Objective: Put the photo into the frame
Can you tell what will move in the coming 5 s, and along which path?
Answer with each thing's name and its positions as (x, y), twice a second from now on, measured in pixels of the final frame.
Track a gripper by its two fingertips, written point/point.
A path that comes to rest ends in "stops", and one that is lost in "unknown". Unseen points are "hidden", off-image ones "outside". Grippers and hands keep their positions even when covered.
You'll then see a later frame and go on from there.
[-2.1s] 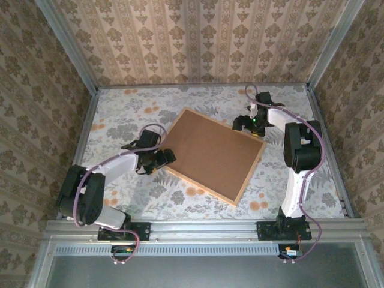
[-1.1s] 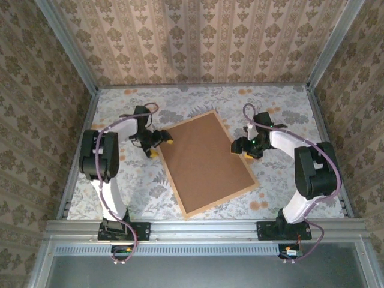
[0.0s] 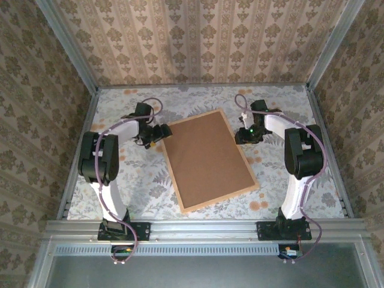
robot's left gripper: (156, 144)/(169, 136) (162, 146)/(174, 138) (162, 146)/(175, 138) (162, 146)/(175, 138) (161, 146)/(175, 139) (164, 140)/(177, 134) (156, 138)/(169, 132) (160, 147)/(172, 141) (160, 149)/(171, 145) (163, 151)/(168, 149) (164, 150)/(166, 149)
robot's right gripper: (237, 143)/(243, 143) (236, 144)/(242, 143) (235, 144)/(241, 143) (233, 146)/(238, 144) (232, 145)/(244, 144) (232, 162)/(242, 163) (237, 160)/(242, 162) (235, 163)/(239, 164) (234, 163)/(239, 164) (234, 162)/(239, 163) (238, 160)/(244, 161)

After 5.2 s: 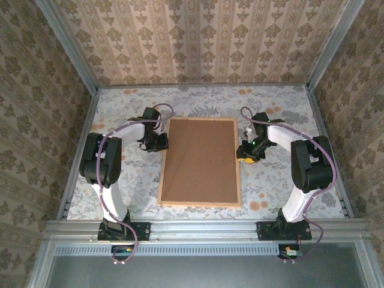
robot's right gripper: (238, 159)/(244, 161) (236, 162)/(242, 163) (236, 163)/(241, 164) (235, 163)/(240, 164) (235, 164)/(239, 164) (235, 164)/(239, 163) (237, 161)/(243, 162) (238, 180)/(243, 181) stops

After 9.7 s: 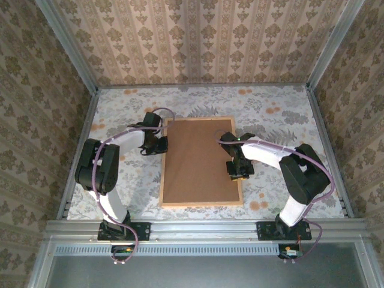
robot's right gripper: (236, 180)/(240, 180) (235, 181)/(240, 181) (235, 179)/(240, 179) (233, 156)/(241, 157) (233, 133)/(239, 134) (233, 136)/(238, 137) (233, 137)/(236, 137) stops

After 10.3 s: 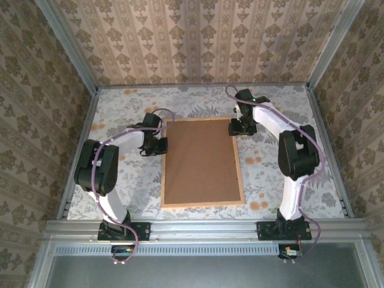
robot's left gripper: (164, 152)/(164, 152) (164, 152)/(164, 152) (163, 152)/(164, 152) (153, 148)/(165, 145) (157, 150)/(161, 148) (161, 155)/(164, 154) stops
robot's right gripper: (232, 135)/(241, 135) (235, 167)/(245, 168) (236, 169)/(240, 169) stops

